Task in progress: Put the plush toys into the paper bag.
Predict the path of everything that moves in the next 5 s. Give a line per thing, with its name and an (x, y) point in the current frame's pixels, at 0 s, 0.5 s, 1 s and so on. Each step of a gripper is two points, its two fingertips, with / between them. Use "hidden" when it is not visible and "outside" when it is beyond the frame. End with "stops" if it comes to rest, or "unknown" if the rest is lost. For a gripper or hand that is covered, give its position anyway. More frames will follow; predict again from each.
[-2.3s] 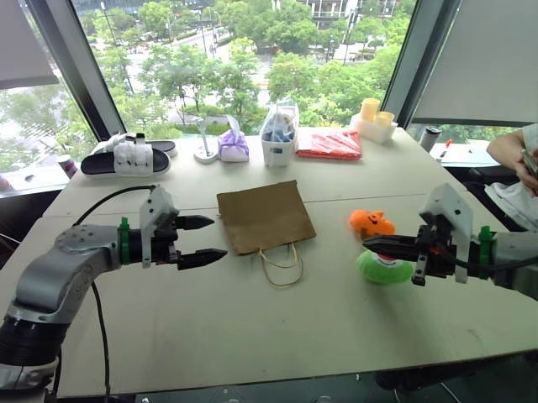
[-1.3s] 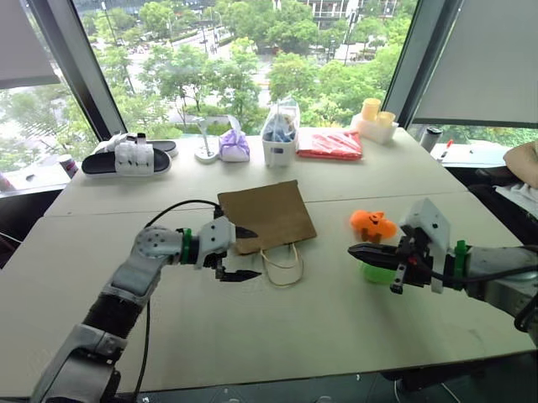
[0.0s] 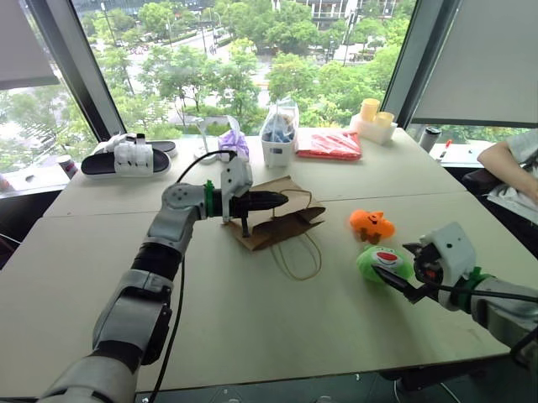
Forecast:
brown paper bag: (274, 215) (272, 218) (269, 222) (266, 220) (268, 219) (272, 220) (273, 221) (272, 221) (268, 221) (263, 223) (266, 231)
green plush toy: (384, 265) (381, 264) (377, 262) (376, 261) (374, 261) (376, 262) (376, 259) (377, 216) (330, 202) (280, 219) (279, 230)
left gripper: (287, 197)/(288, 200) (291, 189)/(292, 192) (292, 185)/(294, 187) (290, 174)/(291, 176) (284, 170)/(285, 172) (286, 171)/(288, 174) (286, 172)/(288, 174) (283, 172)/(285, 175) (285, 171)/(287, 174) (288, 166)/(290, 169) (282, 166)/(283, 169)
right gripper: (372, 267)/(402, 245) (332, 258)/(355, 238) (284, 242)/(300, 224) (285, 232)/(294, 220) (321, 216)/(326, 212) (346, 246)/(366, 234) (355, 264)/(381, 246) (367, 224)/(388, 207) (323, 212)/(340, 195) (271, 227)/(288, 209) (280, 221)/(301, 202)

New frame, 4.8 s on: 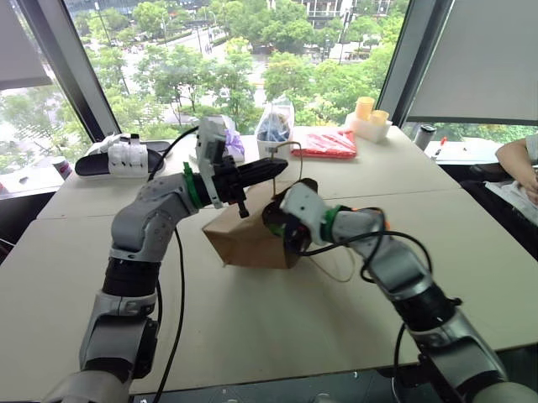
brown paper bag: (260, 226) (267, 230) (269, 230) (271, 229) (269, 229) (255, 229) (244, 228) (244, 227) (245, 226) (249, 225) (263, 228)
green plush toy: (277, 224) (277, 231) (275, 233) (274, 234) (273, 234) (264, 231) (252, 229) (249, 233) (249, 233) hidden hidden
orange plush toy: (365, 224) hidden hidden (361, 207) (317, 187) (276, 212) (265, 225) (264, 240) (266, 239) (267, 231) (274, 224)
left gripper: (287, 161)/(288, 164) (279, 170)/(280, 173) (274, 178)/(276, 180) (271, 181)/(272, 183) (267, 175)/(269, 177) (268, 164)/(269, 167) (262, 159)/(264, 162) (249, 158)/(251, 160) (251, 156)/(253, 159) (250, 156)/(252, 158) (245, 161)/(247, 164)
right gripper: (267, 228)/(286, 210) (300, 222)/(320, 204) (331, 223)/(352, 209) (348, 210)/(367, 199) (306, 192)/(324, 180) (265, 220)/(284, 205) (266, 227)/(287, 209) (321, 233)/(343, 213) (302, 266)/(324, 247) (311, 247)/(320, 240) (321, 212)/(325, 208)

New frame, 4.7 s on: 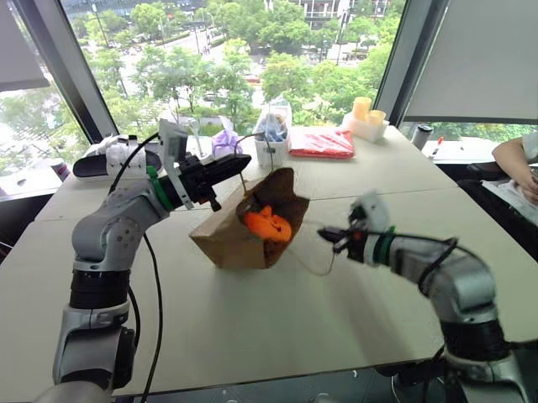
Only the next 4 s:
brown paper bag: (251, 224) (272, 231) (270, 231) (268, 232) (270, 232) (270, 233) (276, 230) (293, 237) (304, 261)
left gripper: (250, 155)/(251, 158) (242, 165)/(244, 168) (229, 188)/(243, 201) (208, 196)/(222, 211) (229, 228)/(242, 253) (244, 237)/(259, 263) (254, 239)/(263, 251) (259, 241)/(262, 244) (261, 247)/(264, 249)
right gripper: (317, 232)/(322, 228) (324, 199)/(328, 196) (314, 198)/(333, 188) (334, 160)/(357, 145) (303, 214)/(312, 208) (279, 238)/(282, 236) (273, 244)/(275, 241) (330, 251)/(332, 248) (401, 260)/(404, 258)

